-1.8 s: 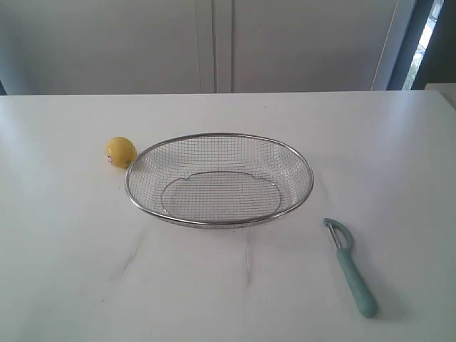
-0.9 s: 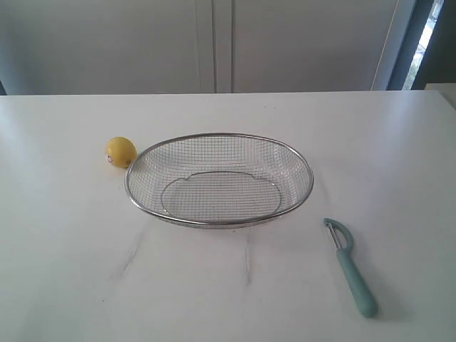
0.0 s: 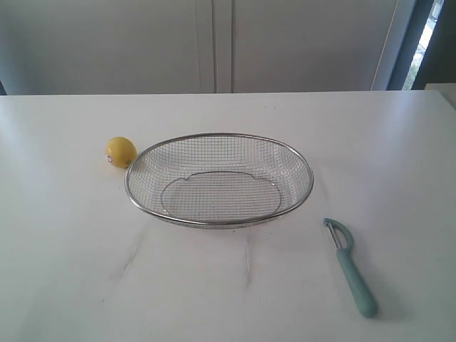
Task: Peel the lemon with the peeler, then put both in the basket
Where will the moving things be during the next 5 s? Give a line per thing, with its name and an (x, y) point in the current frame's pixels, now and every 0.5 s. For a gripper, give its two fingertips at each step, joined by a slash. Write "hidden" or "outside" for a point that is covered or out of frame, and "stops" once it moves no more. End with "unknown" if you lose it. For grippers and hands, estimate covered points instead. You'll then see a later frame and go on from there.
robot's right gripper: outside outside outside outside outside outside outside (399, 185)/(399, 185) (342, 247)/(367, 239) (339, 273)/(372, 261) (336, 279)/(369, 268)

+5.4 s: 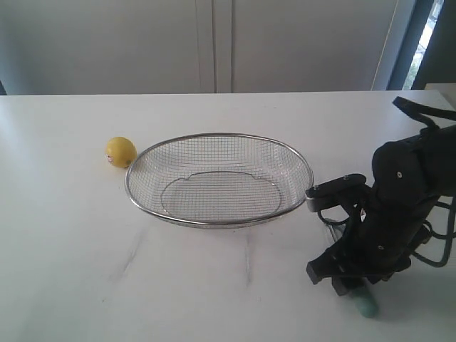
teal peeler: (351, 267) (354, 252) (358, 232) (363, 205) (364, 188) (361, 174) (357, 168) stops
robot's left gripper: outside outside outside outside outside outside outside outside outside outside (54, 125)/(57, 125)
robot's right gripper: (337, 292)/(369, 280) (343, 292)/(361, 286) (353, 255)/(372, 250) (363, 223)/(383, 218) (351, 219)/(371, 216) (347, 200)/(368, 199) (342, 193)/(363, 192) stops

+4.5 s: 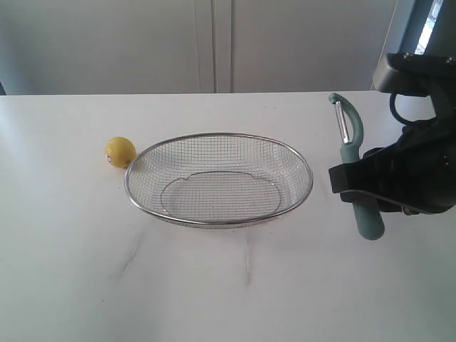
yellow lemon: (121, 152) (121, 152) (121, 152) (121, 152) (121, 153) (121, 153) (118, 151) (88, 107) (105, 69) (81, 120) (95, 117)
teal peeler: (357, 167) (357, 167) (357, 167) (357, 167) (357, 167) (357, 167) (357, 167) (357, 167) (357, 167) (357, 167) (355, 151)
robot's left gripper: outside (60, 124)/(63, 124) (101, 125)/(110, 123) (103, 145)/(141, 125) (110, 160)/(146, 138) (111, 166)/(146, 144) (112, 164)/(141, 148) (82, 111)/(113, 107) (116, 63)/(126, 77) (103, 98)/(96, 145) (127, 109)/(128, 163)

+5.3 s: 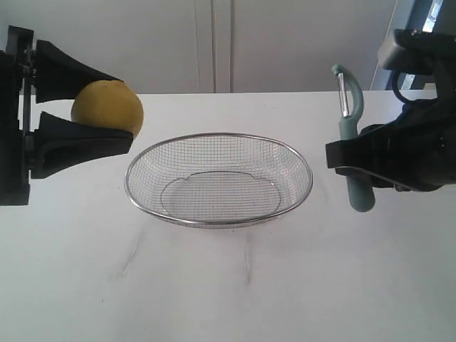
yellow lemon: (108, 115) (119, 124) (133, 135) (146, 145) (155, 155) (165, 168) stops
teal peeler: (353, 138) (320, 153) (257, 197) (202, 235) (195, 233) (196, 232) (198, 226) (212, 194) (243, 139) (269, 158) (233, 202)
robot's left gripper: (120, 90)/(131, 141) (128, 105)/(140, 150) (138, 113)/(146, 159) (159, 131)/(164, 170) (164, 140)/(172, 173) (169, 157)/(185, 186) stops
robot's right gripper: (337, 166)/(358, 165) (333, 170)/(353, 167) (239, 212)/(254, 212) (187, 253)/(203, 257) (180, 250)/(196, 254) (180, 249)/(196, 253) (184, 243)/(200, 248) (193, 215)/(208, 221) (226, 155)/(240, 161) (259, 180)/(275, 184) (213, 233)/(229, 239)

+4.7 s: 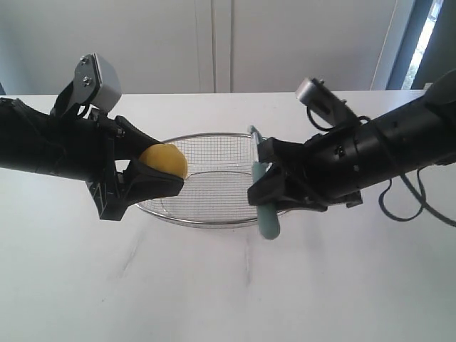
teal peeler: (264, 183) (207, 218) (197, 222) (198, 217) (212, 177) (284, 100) (297, 142) (253, 179) (209, 217) (188, 231) (200, 206)
robot's right gripper: (247, 200)/(262, 206) (186, 240)/(201, 247) (174, 237)/(188, 246) (173, 239)/(187, 247) (195, 190)/(205, 203) (266, 120)/(277, 128) (283, 157)/(296, 164) (237, 208)/(250, 215) (188, 245)/(203, 251) (167, 251)/(181, 258) (188, 219)/(201, 228)

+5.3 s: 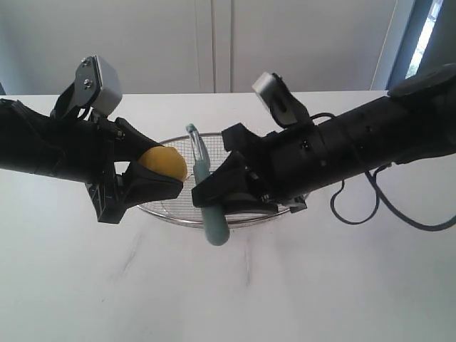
yellow lemon: (162, 168) (162, 168) (162, 168) (162, 168) (162, 168) (162, 168) (162, 168) (162, 168) (162, 168) (150, 166) (118, 161)
teal peeler: (207, 185) (258, 137) (284, 154) (261, 192) (222, 222) (193, 243) (198, 228) (198, 219) (208, 188) (232, 138) (284, 95)
robot's left gripper: (167, 158)/(182, 189) (167, 158)/(182, 189) (167, 158)/(182, 190) (167, 159)/(182, 190) (167, 159)/(182, 190) (167, 159)/(182, 190) (167, 159)/(182, 190) (167, 159)/(182, 190) (167, 159)/(182, 190) (167, 159)/(182, 190) (122, 150)/(143, 179)
robot's right gripper: (192, 199)/(205, 208) (239, 132)/(251, 141) (282, 167)/(296, 173) (230, 229)/(246, 233) (182, 266)/(199, 269) (175, 260)/(191, 265) (183, 242)/(198, 248) (181, 238)/(197, 244) (196, 208)/(210, 216) (227, 164)/(242, 159) (284, 129)/(299, 118)

